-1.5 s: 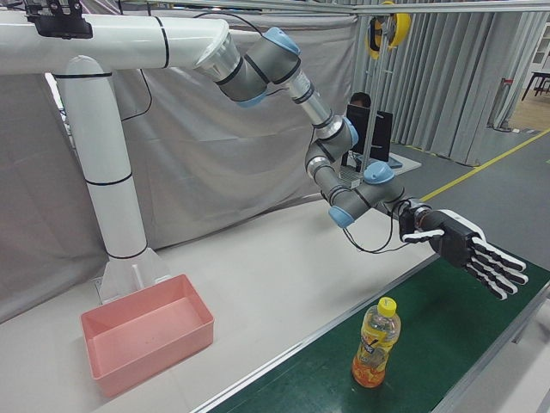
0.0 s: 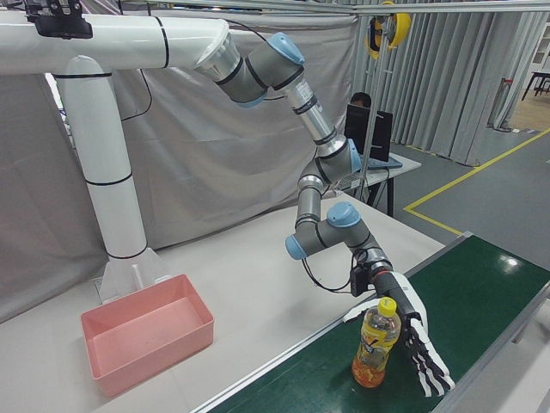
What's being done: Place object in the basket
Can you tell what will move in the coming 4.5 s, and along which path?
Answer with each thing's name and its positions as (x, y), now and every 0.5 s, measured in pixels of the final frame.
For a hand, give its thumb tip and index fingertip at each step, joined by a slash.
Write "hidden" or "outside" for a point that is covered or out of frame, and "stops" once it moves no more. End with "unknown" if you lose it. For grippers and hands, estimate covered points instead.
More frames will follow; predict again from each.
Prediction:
yellow-capped drink bottle: (376, 344) (376, 344) (375, 344) (358, 328) (310, 319) (237, 314) (165, 309) (166, 309) (173, 314) (175, 325)
five-fingered robot hand: (345, 319)/(453, 386) (347, 325)/(453, 390) (348, 331)/(450, 392) (335, 324)/(379, 351) (290, 313)/(303, 331) (221, 300)/(223, 326) (152, 287)/(142, 322) (151, 282)/(145, 319) (158, 277)/(156, 326) (165, 272)/(162, 347)

